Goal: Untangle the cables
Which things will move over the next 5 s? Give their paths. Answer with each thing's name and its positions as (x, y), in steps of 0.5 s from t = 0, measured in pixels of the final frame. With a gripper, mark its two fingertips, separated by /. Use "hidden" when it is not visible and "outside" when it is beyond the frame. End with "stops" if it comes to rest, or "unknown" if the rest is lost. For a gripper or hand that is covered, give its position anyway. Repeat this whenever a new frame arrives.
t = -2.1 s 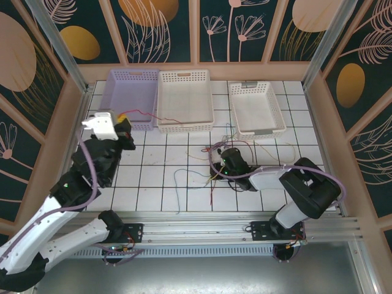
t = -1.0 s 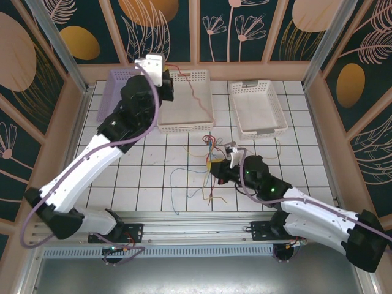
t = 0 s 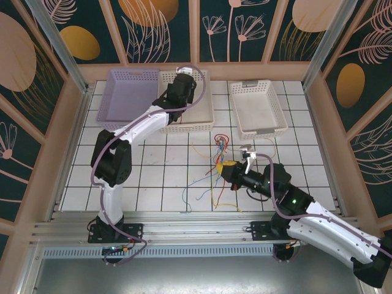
red cable: (219, 150) (219, 150) (221, 149) (223, 148) (220, 149) (214, 151) (208, 155) (208, 151) (204, 137) (182, 125) (157, 108)
red cable: (222, 162) (222, 162) (223, 161) (224, 161) (220, 162) (214, 165) (211, 168) (213, 164) (222, 161) (230, 170) (233, 171)
yellow cable: (235, 161) (236, 161) (236, 161) (237, 161) (234, 161) (229, 162) (226, 164) (226, 161) (229, 156) (234, 160) (236, 163)
yellow cable: (213, 163) (214, 163) (215, 162) (216, 161) (214, 163) (209, 166) (206, 168) (208, 166) (217, 164) (224, 167) (226, 169)
blue cable: (205, 175) (206, 175) (207, 174) (207, 173) (203, 174) (198, 177) (196, 181) (197, 177) (204, 170) (210, 172) (212, 173)
blue cable: (216, 162) (216, 162) (217, 161) (219, 160) (216, 161) (211, 164) (207, 168) (208, 164) (217, 155) (224, 155) (226, 156)
robot's left gripper: (181, 85)/(181, 85) (182, 98)/(184, 99) (179, 98)/(193, 102) (171, 87)/(194, 91) (179, 124)/(196, 125) (202, 137)/(212, 141) (206, 140)/(210, 143) (205, 140)/(205, 140) (185, 129)/(185, 129) (168, 111)/(168, 111) (151, 98)/(151, 98)
robot's right gripper: (218, 165)/(218, 165) (218, 165)/(219, 165) (219, 164)/(220, 164) (221, 163)/(221, 163) (217, 163)/(217, 163) (211, 166)/(211, 166) (207, 169)/(207, 169) (208, 168)/(208, 168) (227, 169)/(228, 169) (230, 172)/(230, 172) (231, 174)/(231, 174)

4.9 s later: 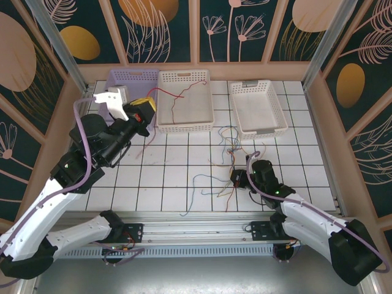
red cable: (156, 109) (164, 102) (169, 93) (175, 88) (179, 91) (184, 95) (188, 97) stops
red cable: (233, 171) (232, 171) (232, 171) (232, 171) (233, 171) (233, 173) (232, 173) (232, 172) (228, 170) (219, 171) (214, 175)
yellow cable: (236, 163) (236, 163) (236, 163) (236, 163) (237, 164) (237, 165) (237, 165) (236, 164) (235, 164) (228, 166) (225, 168)
yellow cable: (226, 169) (226, 169) (226, 169) (226, 169) (227, 170) (227, 170) (225, 170) (225, 170) (221, 168) (214, 171) (209, 175)
blue cable: (212, 173) (212, 173) (212, 172) (211, 172) (211, 172) (211, 173) (210, 173) (210, 172) (206, 173) (199, 181) (195, 186)
blue cable: (226, 156) (226, 156) (226, 156) (225, 156) (225, 158) (225, 159) (224, 161) (224, 161) (219, 163) (211, 171) (206, 176)
robot's left gripper: (152, 99)/(152, 99) (155, 92)/(155, 92) (163, 75)/(163, 75) (170, 63)/(170, 63) (177, 65)/(177, 65) (183, 75)/(183, 75) (185, 94)/(187, 93) (183, 97)/(193, 96) (181, 97)/(198, 96) (195, 144)/(208, 146) (206, 148)/(214, 151)
robot's right gripper: (231, 174)/(231, 174) (231, 173)/(231, 173) (230, 172)/(230, 172) (230, 172)/(230, 172) (231, 172)/(231, 172) (231, 173)/(231, 173) (229, 173)/(229, 173) (229, 171)/(229, 171) (227, 170)/(227, 170) (218, 171)/(218, 171) (210, 177)/(210, 177)

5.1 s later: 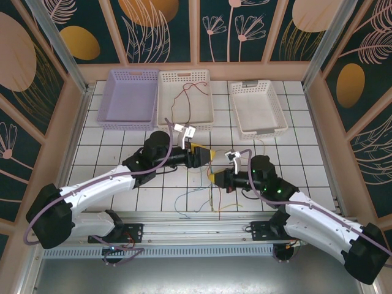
red cable: (214, 176) (213, 176) (212, 176) (210, 173) (209, 167) (199, 160) (175, 151) (150, 142) (142, 137) (166, 144) (192, 152)
yellow cable: (224, 168) (223, 169) (222, 169) (219, 169) (216, 169) (206, 170) (186, 173) (165, 176) (155, 179) (165, 186) (179, 196)
yellow cable: (209, 175) (208, 176) (206, 177) (206, 174) (205, 170) (197, 164) (177, 156) (158, 148) (150, 145) (174, 151) (201, 158)
blue cable: (194, 187) (194, 188) (194, 188) (196, 186) (201, 182) (207, 178) (215, 172) (223, 166) (225, 163) (209, 170) (194, 179)
blue cable: (205, 177) (204, 178) (204, 179) (204, 176) (205, 171) (211, 167) (224, 165) (237, 163) (241, 162) (223, 166) (206, 172)
robot's left gripper: (207, 149)/(215, 153) (203, 153)/(209, 156) (200, 156)/(205, 159) (200, 157)/(200, 157) (194, 154)/(194, 154) (181, 149)/(181, 149) (152, 143)/(152, 143) (120, 139)/(120, 139) (109, 143)/(109, 143) (146, 144)/(146, 144) (167, 149)/(167, 149)
robot's right gripper: (210, 176)/(210, 176) (209, 178)/(209, 178) (209, 177)/(209, 177) (209, 177)/(209, 176) (215, 166)/(215, 166) (235, 158)/(235, 158) (259, 159)/(260, 159) (267, 160)/(267, 160) (269, 162)/(269, 162) (236, 165)/(236, 165) (220, 160)/(225, 162)

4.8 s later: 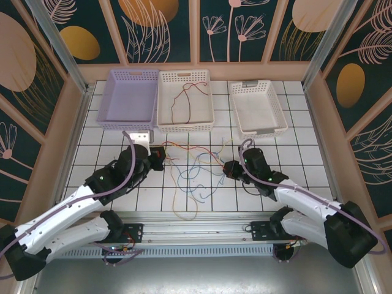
red cable: (189, 151) (197, 154) (202, 156) (205, 162) (208, 166) (208, 167) (201, 164) (187, 159) (184, 162) stops
yellow cable: (178, 195) (182, 198) (183, 198) (183, 202) (183, 204) (186, 199) (205, 174) (243, 133) (248, 112) (263, 75) (276, 57)
yellow cable: (198, 157) (205, 160) (207, 159) (206, 164) (206, 167) (209, 172) (208, 176) (197, 168) (192, 170) stops
blue cable: (205, 171) (209, 172) (209, 173) (209, 174) (210, 175) (211, 173) (213, 171) stops
robot's left gripper: (163, 147)/(163, 147) (171, 151)/(171, 151) (178, 151)/(178, 151) (183, 154)/(183, 154) (185, 156)/(185, 156) (186, 157)/(186, 157) (177, 155)/(177, 155) (163, 150)/(163, 150) (159, 155)/(159, 155) stops
robot's right gripper: (224, 167)/(225, 167) (221, 151)/(227, 152) (215, 154)/(220, 153) (210, 155)/(215, 153) (204, 158)/(211, 155) (205, 156)/(205, 156) (244, 142)/(244, 142) (299, 120)/(300, 120) (318, 83)/(318, 83) (321, 34)/(322, 34) (316, 38)/(316, 38)

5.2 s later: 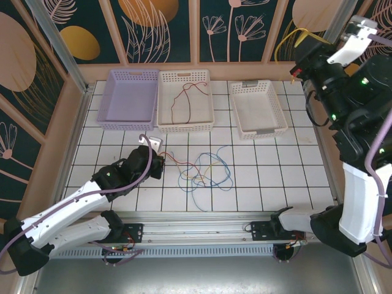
yellow cable: (279, 58) (275, 60) (271, 61) (262, 71) (256, 70) (261, 56) (260, 84) (258, 88) (255, 93) (253, 97) (252, 100)
robot's right gripper: (304, 35)/(304, 35) (286, 26)/(286, 26) (281, 20)/(281, 20) (293, 16)/(294, 16) (291, 15)/(291, 15) outside (291, 18)/(291, 19) outside (292, 7)/(292, 7) (267, 73)/(267, 73) (257, 107)/(257, 107)

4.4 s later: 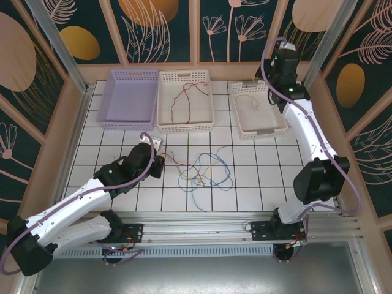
red cable: (183, 163) (184, 164) (185, 166) (188, 167) (198, 169) (206, 172) (206, 169) (205, 166) (205, 164) (207, 163) (209, 162)
yellow cable: (254, 96) (253, 100) (252, 103) stops
yellow cable: (190, 171) (191, 172) (193, 174) (195, 175) (202, 177) (207, 180) stops
robot's left gripper: (159, 157)/(159, 157) (161, 158)/(161, 158) (163, 159)/(163, 159) (165, 159)/(165, 159) (176, 160)/(176, 160) (183, 161)/(183, 161) (179, 158)/(186, 160) (172, 166)/(182, 169) (173, 174)/(183, 177) (181, 172)/(185, 174) (182, 172)/(182, 172)
robot's right gripper: (268, 63)/(268, 63) (257, 100)/(258, 100) (255, 107)/(260, 110) (256, 97)/(264, 102) (199, 149)/(206, 145) (189, 172)/(191, 169) (191, 167)/(191, 167) (198, 163)/(198, 162) stops

